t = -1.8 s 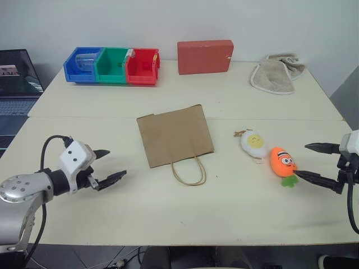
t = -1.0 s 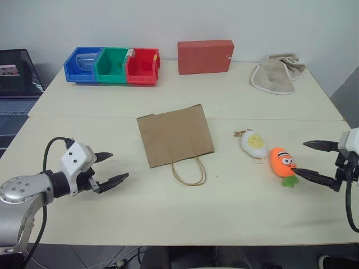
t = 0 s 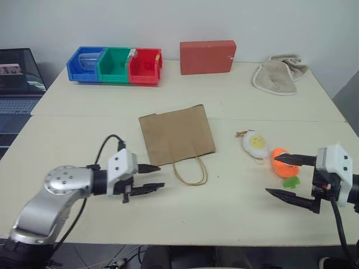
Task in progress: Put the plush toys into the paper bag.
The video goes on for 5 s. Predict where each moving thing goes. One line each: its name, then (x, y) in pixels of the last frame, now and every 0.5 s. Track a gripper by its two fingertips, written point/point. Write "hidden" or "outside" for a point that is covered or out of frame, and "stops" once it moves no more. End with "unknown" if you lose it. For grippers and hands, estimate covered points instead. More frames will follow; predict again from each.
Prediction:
brown paper bag: (176, 137) (176, 137) (176, 137) (176, 137) (177, 136) (179, 133) (181, 132) stops
left gripper: (161, 169)/(165, 184) (172, 172)/(174, 193) (182, 175)/(183, 194) (195, 177)/(196, 184) (203, 164)/(204, 167) (206, 141)/(207, 144) (206, 124)/(207, 127) (206, 110)/(207, 112) (207, 103)/(208, 106) (210, 120)/(211, 122) (211, 121)/(212, 124)
right gripper: (274, 158)/(265, 189) (267, 167)/(258, 199) (261, 173)/(252, 204) (257, 176)/(247, 208) (239, 168)/(231, 192) (208, 151)/(203, 160) (195, 149)/(191, 151) (194, 150)/(190, 152) (195, 146)/(191, 149) (218, 140)/(207, 155) (248, 142)/(234, 164)

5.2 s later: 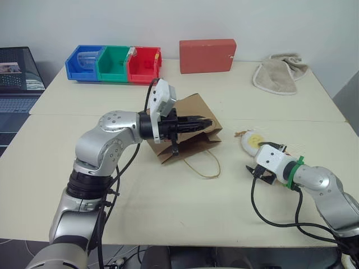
brown paper bag: (182, 129) (182, 129) (183, 128) (185, 129) (187, 131) (189, 132) (191, 134) (191, 133) (189, 131) stops
fried egg plush toy: (255, 144) (254, 143) (230, 150) (196, 134) (196, 131) (198, 131) (200, 133) (200, 133) (198, 131) (198, 130) hidden
orange carrot plush toy: (285, 166) (285, 166) (285, 166) (285, 166) (285, 166) (285, 166) (285, 166) (285, 163) (250, 153) (205, 147) (190, 141)
left gripper: (211, 120)/(212, 123) (210, 119)/(211, 122) (213, 113)/(214, 115) (217, 113)/(218, 115) (217, 99)/(218, 102) (219, 103)/(220, 105) (223, 111)/(224, 113) (221, 112)/(223, 114) (219, 103)/(220, 106) stops
right gripper: (259, 144)/(246, 166) (260, 148)/(256, 154) (241, 151)/(241, 157) (205, 134)/(203, 138) (202, 131)/(195, 138) (235, 137)/(220, 156) (283, 157)/(270, 181) (292, 165)/(286, 174) (261, 153)/(260, 161) (215, 146)/(214, 154) (196, 142)/(193, 149)

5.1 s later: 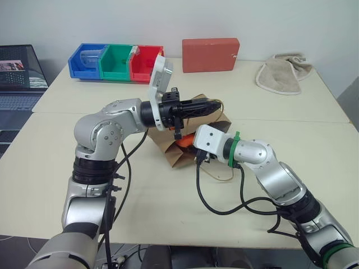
brown paper bag: (189, 131) (189, 132) (188, 132) (188, 132) (194, 130) (216, 129) (216, 129) (216, 130) (218, 130) stops
fried egg plush toy: hidden (198, 133) (196, 133) (196, 133) (203, 131) (230, 128) hidden (230, 126) stops
orange carrot plush toy: (189, 140) (191, 147) (189, 147) (189, 146) (192, 144) (204, 141) hidden hidden hidden hidden hidden
left gripper: (220, 103)/(221, 105) (219, 103)/(220, 105) (218, 101)/(219, 104) (214, 98)/(216, 100) (212, 88)/(213, 90) (216, 69)/(217, 72) (203, 78)/(209, 84) (171, 93)/(181, 107) (189, 122)/(194, 141) (192, 121)/(200, 137) (196, 123)/(203, 131)
right gripper: (194, 141)/(191, 149) (208, 128)/(204, 161) (235, 152)/(222, 170) (226, 157)/(219, 165) (231, 149)/(229, 151) (255, 115)/(252, 118) (264, 106)/(255, 113) (291, 107)/(275, 130) (254, 133)/(247, 167) (248, 134)/(240, 169) (247, 134)/(236, 169)

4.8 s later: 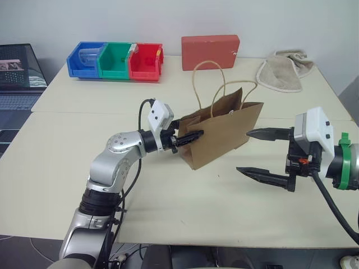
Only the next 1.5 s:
brown paper bag: (219, 129) (222, 133) (228, 137) (227, 141)
fried egg plush toy: (231, 126) (232, 128) (237, 134) (236, 140)
left gripper: (193, 119)/(204, 132) (200, 127)/(203, 130) (202, 127)/(203, 130) (201, 132)/(202, 134)
right gripper: (246, 133)/(236, 168) (252, 136)/(241, 171) (272, 141)/(260, 177) (271, 144)/(259, 179)

